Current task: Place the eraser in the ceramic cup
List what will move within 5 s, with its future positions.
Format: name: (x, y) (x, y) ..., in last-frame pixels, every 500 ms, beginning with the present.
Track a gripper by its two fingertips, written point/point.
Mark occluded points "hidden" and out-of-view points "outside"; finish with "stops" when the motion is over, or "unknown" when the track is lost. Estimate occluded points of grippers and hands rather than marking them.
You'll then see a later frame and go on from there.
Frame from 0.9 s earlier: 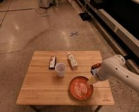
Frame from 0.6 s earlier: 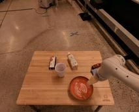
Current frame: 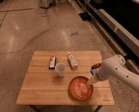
robot's right gripper: (101, 77)/(88, 83) (101, 77)/(88, 83) (101, 77)/(88, 83) (94, 70)/(81, 77) (83, 59)/(70, 66) (73, 53)/(61, 61) (64, 52)/(52, 60) (60, 53)/(48, 60) (57, 56)/(45, 63) (55, 60)/(43, 65) (54, 60)/(42, 65)

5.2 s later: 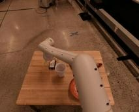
black and white eraser box: (53, 62) (53, 62) (53, 62) (52, 62) (51, 61) (52, 58) (54, 55) (54, 53) (57, 55) (59, 57) (59, 59)
robot's right gripper: (54, 60)/(42, 65) (57, 59)/(45, 64) (57, 59)/(46, 62) (53, 59)/(47, 61) (50, 59)/(50, 59) (51, 55)/(50, 55) (52, 51)/(51, 51) (53, 49)/(53, 49) (56, 51)/(56, 51) (59, 54)/(56, 54) (63, 54)/(52, 56)

